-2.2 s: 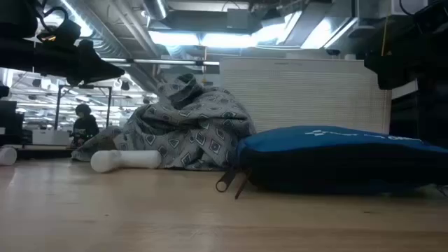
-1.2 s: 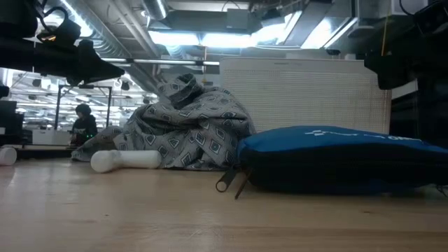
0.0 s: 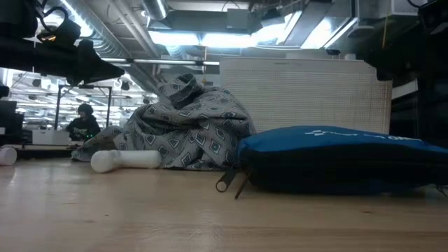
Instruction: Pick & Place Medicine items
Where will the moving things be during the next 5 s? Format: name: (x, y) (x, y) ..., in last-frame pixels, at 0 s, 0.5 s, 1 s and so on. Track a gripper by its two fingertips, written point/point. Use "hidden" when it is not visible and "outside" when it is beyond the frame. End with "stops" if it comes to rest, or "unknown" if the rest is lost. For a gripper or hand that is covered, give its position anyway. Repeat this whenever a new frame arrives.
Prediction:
robot's left gripper: (120, 75)/(123, 74) (120, 75)/(123, 74) (120, 75)/(123, 74) (120, 75)/(123, 74) (120, 67)/(123, 64) (118, 67)/(122, 64) (124, 45)/(123, 38) (130, 51)/(124, 41) (125, 92)/(120, 88) (118, 113)/(115, 113) (59, 98)/(53, 98)
robot's right gripper: (392, 36)/(367, 45) (397, 20)/(370, 32) outside outside outside stops

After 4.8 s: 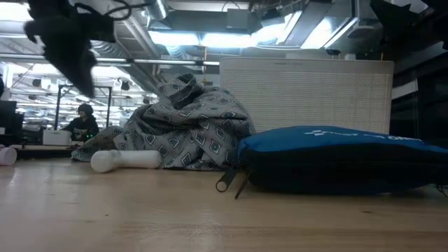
pale pink pill bottle: (4, 156) (4, 156) (4, 156) (4, 156) (4, 156) (4, 156) (4, 156) (4, 152) (6, 144) hidden hidden
robot's left gripper: (91, 95)/(86, 94) (34, 103)/(23, 102) (12, 134)/outside (25, 135)/(11, 143) (19, 144)/(4, 152) (16, 159)/(2, 169) (21, 160)/(10, 169) (17, 162)/(12, 166) (45, 136)/(42, 138) (27, 93)/(17, 86) outside
robot's right gripper: outside outside/(375, 2) outside/(372, 5) outside/(372, 7) outside/(371, 12) stops

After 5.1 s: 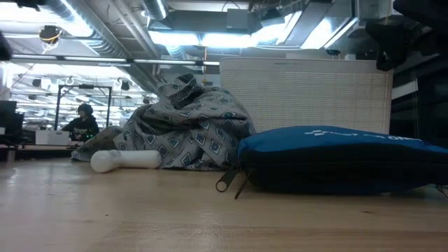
robot's left gripper: outside outside outside outside (83, 11)/outside (143, 7)/outside (161, 40)/(155, 32) (181, 46)/(176, 39) (180, 43)/(175, 35) (177, 31)/(173, 22) (181, 34)/(177, 25)
robot's right gripper: outside/(371, 16) outside/(371, 20) outside/(371, 20) outside/(371, 20) outside/(371, 20) outside outside outside/(367, 2) outside/(364, 5) stops

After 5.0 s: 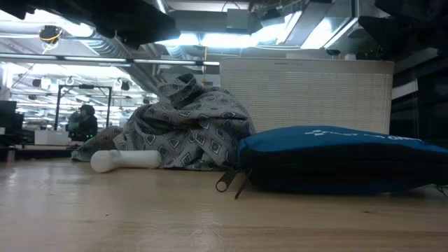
robot's left gripper: (181, 34)/(177, 25) (193, 63)/(192, 59) (206, 73)/(205, 69) (214, 61)/(213, 56) (211, 63)/(210, 58) (215, 59)/(213, 54) (218, 54)/(215, 49) (216, 60)/(213, 55) (208, 75)/(202, 73) (213, 76)/(207, 76) (209, 81)/(204, 80)
robot's right gripper: outside/(364, 7) outside/(359, 15) (357, 16)/(347, 31) (336, 27)/(329, 41) (332, 11)/(321, 26) outside/(329, 23) outside/(336, 26) (353, 28)/(341, 53) (377, 86)/(377, 102) (420, 136)/(420, 145) (439, 158)/(437, 161)

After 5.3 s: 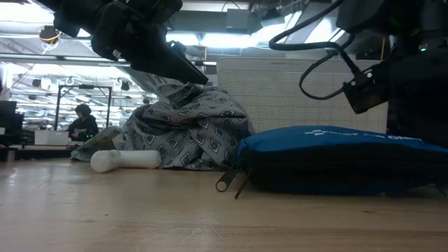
teal medicine bottle with white cap: hidden hidden hidden hidden (397, 105) (311, 47) (271, 27) (238, 10) (229, 7) (222, 6) (219, 9)
robot's left gripper: (209, 82)/(203, 81) (209, 82)/(203, 81) (208, 82)/(202, 81) (208, 82)/(202, 80) (208, 81)/(201, 79) (221, 48)/(214, 39) (230, 37)/(227, 29) (236, 18)/(233, 7) (236, 8)/outside (236, 8)/outside (235, 6)/(233, 1)
robot's right gripper: (442, 171)/(439, 173) (438, 176)/(436, 177) (434, 175)/(432, 176) (424, 171)/(423, 172) (380, 94)/(380, 98) (289, 30)/(292, 36) outside outside outside outside outside

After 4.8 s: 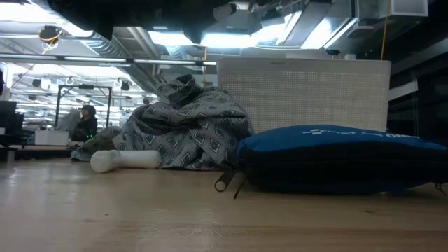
teal medicine bottle with white cap: (220, 8) (218, 10) (140, 24) (62, 37) (15, 46) hidden hidden hidden hidden hidden hidden
robot's left gripper: (236, 7)/outside (235, 8)/(233, 3) (223, 29)/(221, 25) (98, 46)/(88, 37) outside outside outside outside (106, 14)/outside outside (187, 8)/outside

